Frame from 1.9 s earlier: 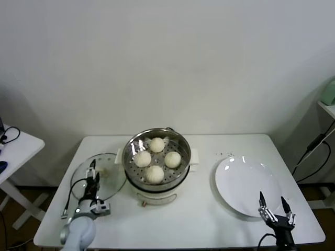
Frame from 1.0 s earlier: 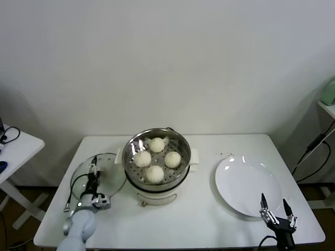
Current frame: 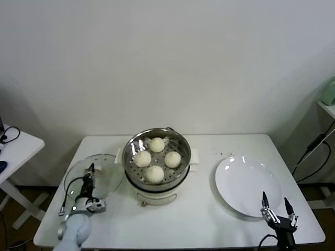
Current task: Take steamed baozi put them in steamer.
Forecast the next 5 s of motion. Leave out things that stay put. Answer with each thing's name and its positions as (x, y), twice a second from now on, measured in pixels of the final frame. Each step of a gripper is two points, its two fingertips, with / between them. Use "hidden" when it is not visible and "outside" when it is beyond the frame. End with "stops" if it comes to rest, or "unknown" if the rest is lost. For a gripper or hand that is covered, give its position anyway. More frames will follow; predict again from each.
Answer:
glass steamer lid: (94, 178) (84, 170) (81, 158) (77, 146) (100, 147) (122, 148) (141, 150) (154, 151) (163, 152) (161, 154) (159, 155)
robot's left gripper: (92, 164)/(93, 166) (80, 158)/(80, 159) (68, 147)/(69, 148) (67, 132)/(68, 134) (84, 126)/(85, 128) (110, 129)/(110, 130) (135, 132)/(136, 133) (153, 132)/(153, 134) (157, 134)/(157, 136) (156, 135)/(156, 137) (156, 138)/(157, 139)
robot's right gripper: (288, 200)/(267, 193) (285, 202)/(263, 196) (282, 205)/(261, 199) (278, 209)/(257, 203) (276, 211)/(255, 206) (275, 211)/(254, 206) (275, 210)/(253, 206) (276, 210)/(254, 207) (277, 210)/(255, 207) stops

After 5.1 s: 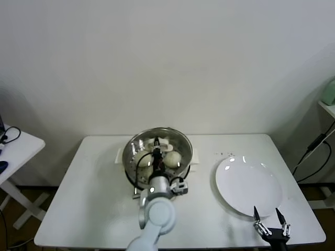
robot's left gripper: (156, 138)/(156, 139) (153, 138)/(154, 139) (153, 138)/(154, 140) (153, 138)/(154, 140) (152, 133)/(154, 143) (150, 132)/(154, 147) (140, 136)/(146, 150) (110, 140)/(125, 153) (77, 158)/(100, 162) (70, 174)/(92, 174) (68, 181)/(89, 178)

